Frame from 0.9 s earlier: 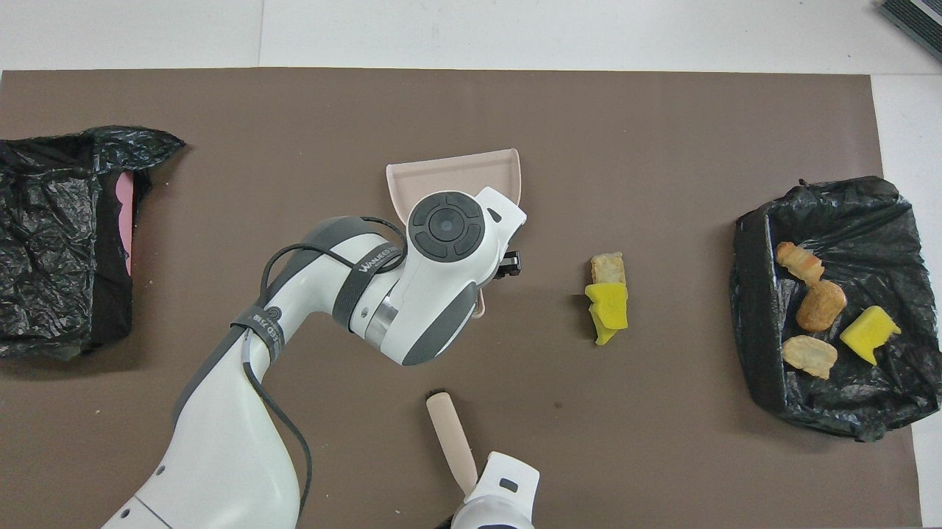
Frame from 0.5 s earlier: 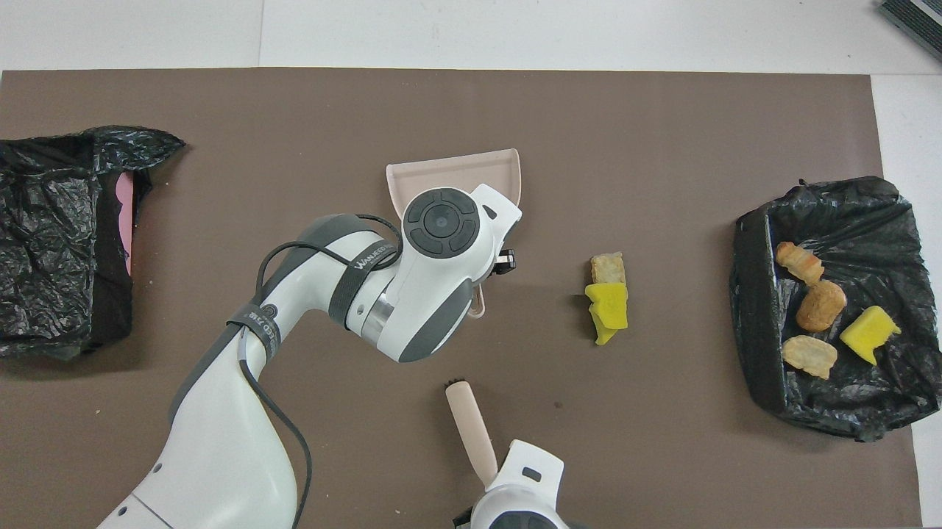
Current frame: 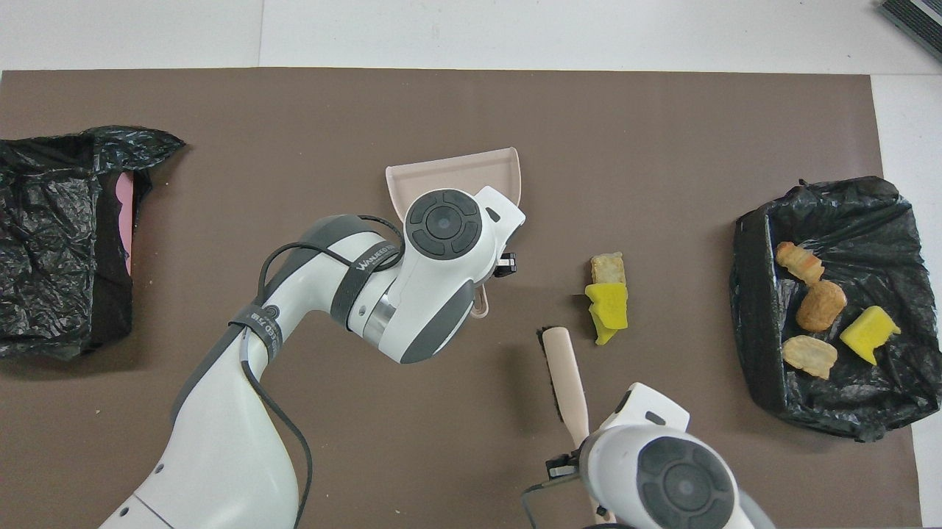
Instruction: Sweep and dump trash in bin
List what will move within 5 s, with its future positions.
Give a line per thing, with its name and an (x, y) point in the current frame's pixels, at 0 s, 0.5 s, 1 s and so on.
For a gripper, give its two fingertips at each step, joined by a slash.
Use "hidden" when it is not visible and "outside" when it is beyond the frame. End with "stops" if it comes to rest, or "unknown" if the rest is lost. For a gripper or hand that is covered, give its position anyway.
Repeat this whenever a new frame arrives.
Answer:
beige dustpan: (459, 207) (471, 213) (478, 250) (475, 281) (473, 305) (476, 321) (479, 330) (484, 344) (392, 294) (235, 267) (79, 256)
beige hand brush: (574, 411) (653, 377) (673, 340) (674, 328) (642, 333) (565, 349) hidden (561, 373) (573, 394) (520, 426) (505, 438)
bread piece: (608, 269) (608, 269) (608, 269) (608, 269) (589, 273) (519, 290) (495, 298) (506, 308) (420, 261) (267, 232) (98, 221)
yellow sponge piece: (608, 300) (608, 300) (608, 300) (608, 300) (608, 300) hidden hidden hidden (380, 288) (222, 265) (63, 264)
yellow sponge piece: (605, 325) (605, 325) (605, 325) (605, 325) (605, 325) hidden hidden hidden (380, 325) (228, 303) (81, 300)
robot's left gripper: (485, 271)/(461, 272) (477, 275)/(458, 275) (440, 323)/(420, 314) (416, 347)/(400, 333) (426, 375)/(416, 356) (423, 370)/(417, 350) (420, 369)/(415, 349) (381, 340)/(380, 319) (260, 290)/(262, 268) (16, 293)/(14, 269) outside
robot's right gripper: (595, 452)/(578, 456) (698, 383)/(680, 385) (698, 354)/(681, 356) (685, 360)/(669, 363) (652, 368)/(637, 372) (576, 384)/(562, 388) (562, 402)/(548, 407) (599, 418)/(583, 424) (568, 451)/(550, 452) (525, 486)/(508, 487) (518, 496)/(502, 497)

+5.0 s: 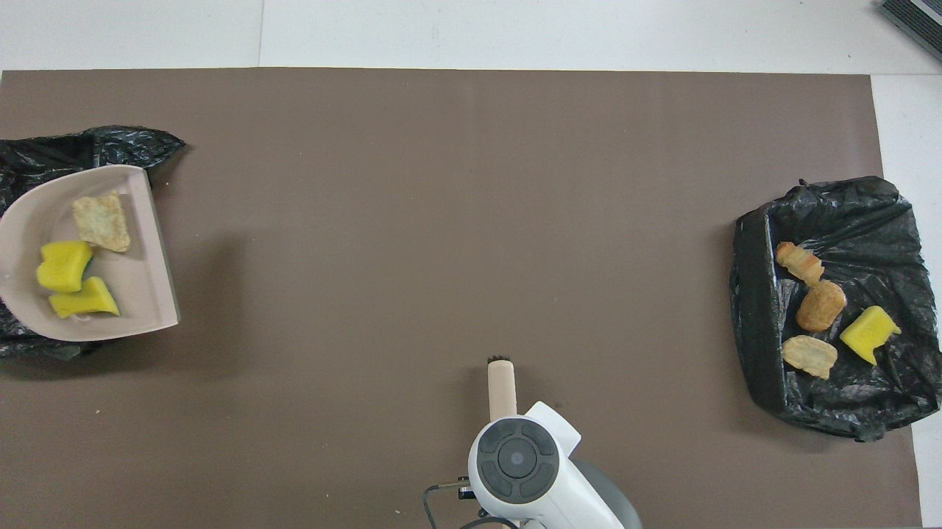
beige dustpan: (81, 256) (6, 260) hidden (24, 243) (189, 228) (355, 215) (455, 209) (476, 219) stops
bread piece: (102, 220) (8, 234) (68, 232) (75, 231) hidden (75, 231) (75, 231) (75, 231) (75, 231) hidden (75, 231)
yellow sponge piece: (63, 264) hidden (21, 275) hidden hidden (29, 250) (29, 250) (29, 250) (29, 250) hidden (29, 250)
yellow sponge piece: (84, 300) (3, 308) (20, 306) hidden hidden (13, 289) (13, 289) (13, 289) (13, 289) hidden (13, 289)
robot's left gripper: outside outside outside outside (116, 283)/(103, 265) (328, 288)/(308, 280) (455, 285)/(436, 282) (489, 281)/(465, 281) (453, 257)/(393, 261) (271, 250)/(198, 245) (64, 280)/outside
robot's right gripper: (519, 496)/(502, 498) (514, 494)/(499, 496) (518, 484)/(483, 487) (522, 417)/(464, 419) (590, 336)/(529, 333) (669, 272)/(606, 260) (729, 262)/(660, 250) (894, 246)/(812, 237) outside/(909, 267) outside/(903, 273) outside/(888, 263)

